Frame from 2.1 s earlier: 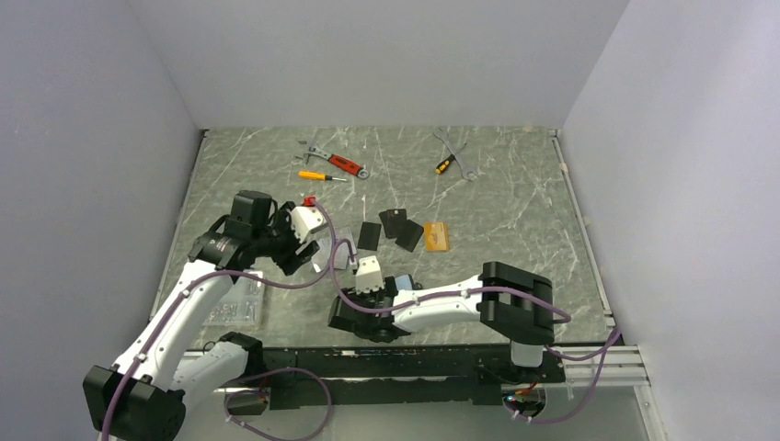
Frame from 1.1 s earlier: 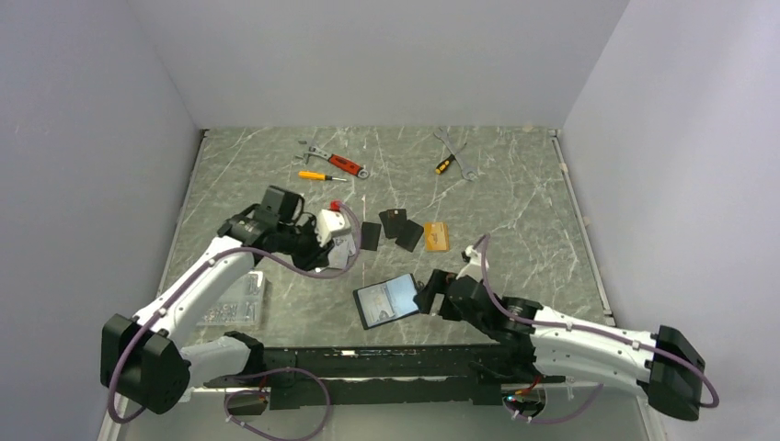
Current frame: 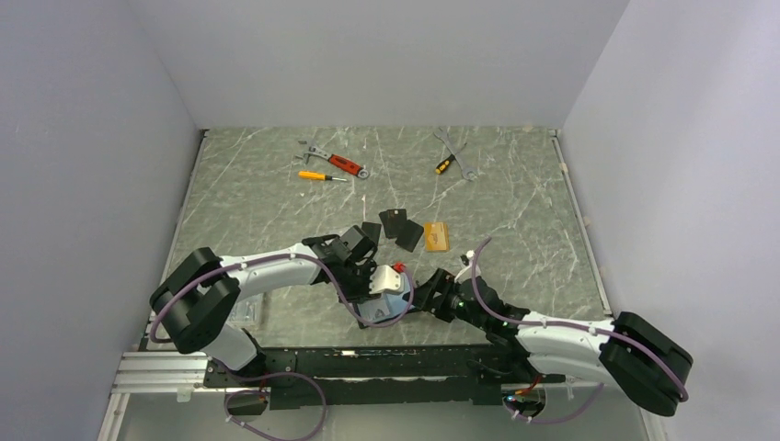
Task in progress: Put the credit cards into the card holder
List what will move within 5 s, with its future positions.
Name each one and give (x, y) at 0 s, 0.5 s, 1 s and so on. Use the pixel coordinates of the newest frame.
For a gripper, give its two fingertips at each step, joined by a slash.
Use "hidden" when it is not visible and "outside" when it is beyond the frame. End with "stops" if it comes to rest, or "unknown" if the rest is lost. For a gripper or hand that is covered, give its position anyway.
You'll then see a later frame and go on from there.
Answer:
robot's left gripper: (363, 293)/(362, 302) (363, 293)/(362, 301) (362, 293)/(362, 300) (359, 293)/(358, 300) (347, 290)/(347, 299) (366, 296)/(363, 305) (373, 294)/(370, 303) (387, 278)/(386, 288) (412, 267)/(411, 277) (361, 281)/(359, 292) (379, 301)/(376, 311)
robot's right gripper: (404, 295)/(420, 303) (404, 287)/(414, 293) (406, 297)/(415, 302) (406, 297)/(407, 297) (420, 298)/(420, 298) (422, 300)/(422, 300) (419, 299)/(419, 299) (416, 298)/(417, 298) (412, 302)/(413, 302) (415, 299)/(416, 299) (422, 300)/(422, 300)

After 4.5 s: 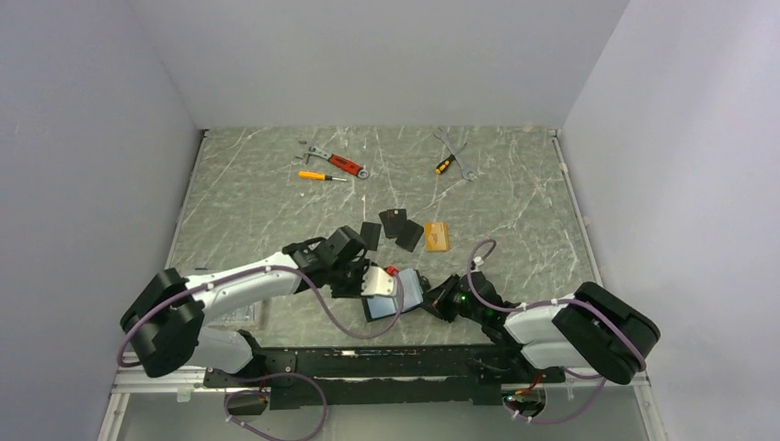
black card holder: (394, 296) (399, 292) (404, 288) (409, 286) (411, 286) (410, 288) (409, 291) (409, 294) stops
robot's left gripper: (360, 281)/(359, 292) (379, 301)/(376, 312) (402, 286)/(392, 322) (391, 280)/(380, 312) (392, 253)/(387, 286) (400, 255)/(396, 289) (408, 266)/(402, 300) (409, 270)/(402, 304) (405, 270)/(399, 305) (376, 226)/(376, 263) (334, 195)/(344, 234)
robot's right gripper: (415, 299)/(416, 299) (422, 300)/(422, 300) (426, 295)/(427, 296) (427, 289)/(427, 290) (425, 293)/(425, 293) (416, 301)/(417, 302) (416, 303)/(419, 309) (429, 302)/(436, 308) (435, 292)/(444, 297) (428, 272)/(456, 282) (427, 270)/(456, 279)

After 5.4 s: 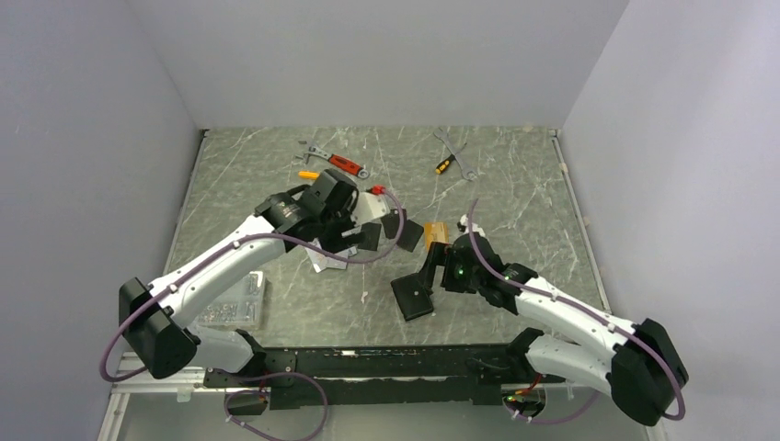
black card holder: (412, 297) (400, 293) (392, 290) (391, 290) (392, 290) (395, 291) stops
robot's left gripper: (323, 202)/(338, 238) (341, 245)/(360, 268) (346, 259)/(362, 280) (360, 262)/(371, 286) (370, 276)/(375, 295) (375, 290)/(379, 302) (380, 294)/(384, 306) (385, 291)/(382, 317) (385, 296)/(381, 313) (393, 300)/(387, 317) (395, 304)/(390, 318)
robot's right gripper: (418, 277)/(447, 281) (396, 303)/(423, 304) (379, 306)/(406, 306) (400, 288)/(427, 290) (401, 295)/(422, 299) (404, 290)/(417, 295) (418, 290)/(421, 291) (427, 289)/(428, 289) (422, 286)/(436, 290) (410, 287)/(425, 291) (415, 292)/(420, 294)

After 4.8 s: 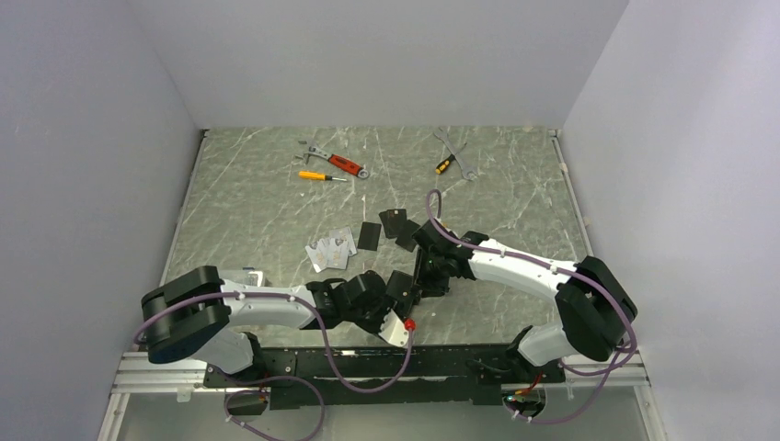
robot's right gripper: (412, 291)/(422, 294) (418, 293)/(419, 293) (413, 294)/(413, 294) (409, 293)/(409, 293) (404, 290)/(404, 290) stops

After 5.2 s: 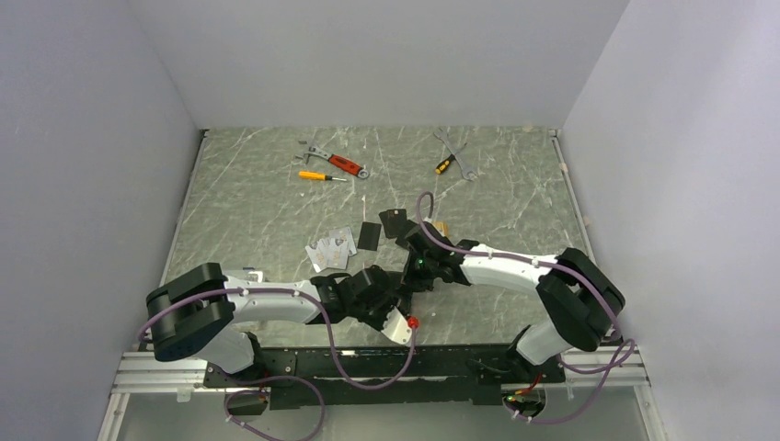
black card holder: (395, 294) (395, 291) (396, 292) (398, 294) (402, 297) (410, 300) stops
robot's left gripper: (392, 310)/(392, 310) (388, 306)/(388, 307) (386, 304)/(386, 306) (386, 288)/(384, 299) (368, 245)/(369, 279) (323, 217)/(336, 249) (310, 218)/(327, 248) (311, 228)/(327, 258) stops
robot's right gripper: (400, 289)/(400, 289) (400, 290)/(400, 290) (404, 295)/(404, 295) (406, 297)/(406, 297) (411, 298)/(412, 299) (404, 283)/(421, 288) (413, 292)/(428, 293) (417, 301)/(432, 301) (420, 295)/(423, 295) stops

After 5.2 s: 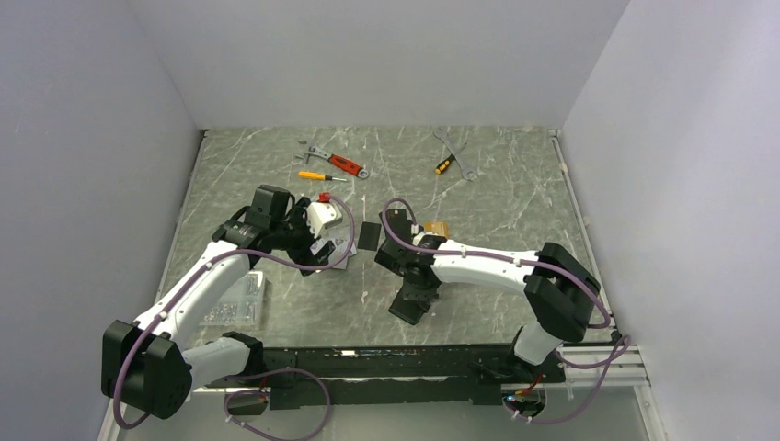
robot's left gripper: (313, 232)/(328, 262) (313, 233)/(328, 263) (313, 233)/(328, 263) (313, 234)/(327, 264) (313, 234)/(327, 264) (313, 234)/(327, 265) (311, 235)/(326, 265) (294, 230)/(313, 257) (271, 206)/(295, 230) (254, 213)/(284, 227) (257, 224)/(287, 234)
robot's right gripper: (419, 299)/(419, 299) (417, 296)/(417, 296) (417, 299)/(417, 299) (416, 299)/(416, 299) (415, 299)/(415, 299) (412, 302)/(412, 302) (413, 302)/(414, 302) (401, 297)/(414, 302) (370, 242)/(406, 247) (458, 192)/(493, 202) (503, 219)/(535, 231)

